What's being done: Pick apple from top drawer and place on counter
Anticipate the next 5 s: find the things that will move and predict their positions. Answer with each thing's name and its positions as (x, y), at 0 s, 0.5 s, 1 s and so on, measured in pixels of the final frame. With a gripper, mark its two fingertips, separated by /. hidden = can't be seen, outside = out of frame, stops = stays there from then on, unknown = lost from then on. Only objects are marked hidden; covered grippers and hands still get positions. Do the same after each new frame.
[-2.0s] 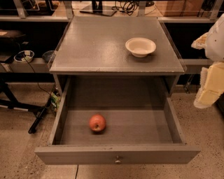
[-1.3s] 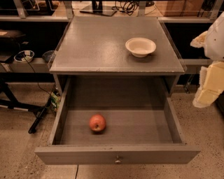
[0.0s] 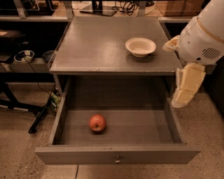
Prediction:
robot gripper: (164, 48)/(176, 105) (162, 47)/(175, 104) (159, 44)/(175, 101) (148, 46)/(164, 101) (131, 53)/(149, 107) (132, 55)/(149, 109) (130, 59)/(146, 113) (127, 65)/(141, 117) (121, 68)/(134, 120) (111, 73)/(123, 121) (106, 75)/(118, 121)

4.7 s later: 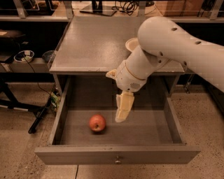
robot gripper: (106, 75)/(118, 121) (106, 76)/(118, 121) (106, 77)/(116, 121) (105, 79)/(115, 121) (103, 83)/(112, 123) (100, 87)/(108, 126) (97, 92)/(104, 129) (95, 93)/(102, 130) (96, 96)/(101, 132) (99, 96)/(103, 133) (101, 98)/(103, 134)

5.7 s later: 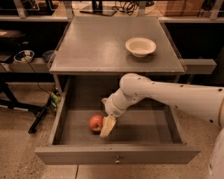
red apple: (98, 123) (98, 123) (98, 123) (96, 121) (95, 120) (95, 119) (94, 120) (94, 121) (93, 118) (92, 115) (90, 111)
robot gripper: (102, 100)/(102, 136) (100, 101)/(100, 136) (97, 102)/(98, 136) (94, 108)/(95, 133) (92, 111)/(93, 130) (92, 112)/(93, 129) (92, 112)/(93, 130) (92, 112)/(92, 131) (90, 110)/(91, 129) (88, 107)/(90, 127) (86, 103)/(89, 123)

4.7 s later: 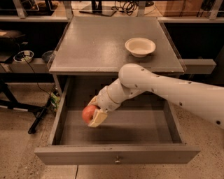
red apple: (91, 114) (90, 109) (88, 104) (87, 98) (84, 87) (82, 73) (81, 60) (82, 57) (81, 56) stops
robot gripper: (87, 106)/(90, 126) (86, 102)/(89, 122) (84, 96)/(87, 117) (84, 90)/(86, 111) (81, 78)/(83, 100) (78, 63)/(80, 87) (77, 50)/(79, 74) (79, 47)/(80, 71) (78, 47)/(79, 68) (78, 46)/(79, 67) (78, 46)/(78, 67)

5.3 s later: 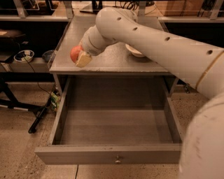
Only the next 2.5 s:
red apple: (79, 55) (80, 53) (79, 52) stops
robot gripper: (77, 46)/(77, 66) (78, 44)/(78, 64) (78, 44)/(77, 63) (78, 43)/(77, 63) (77, 41)/(77, 61) (78, 37)/(76, 63)

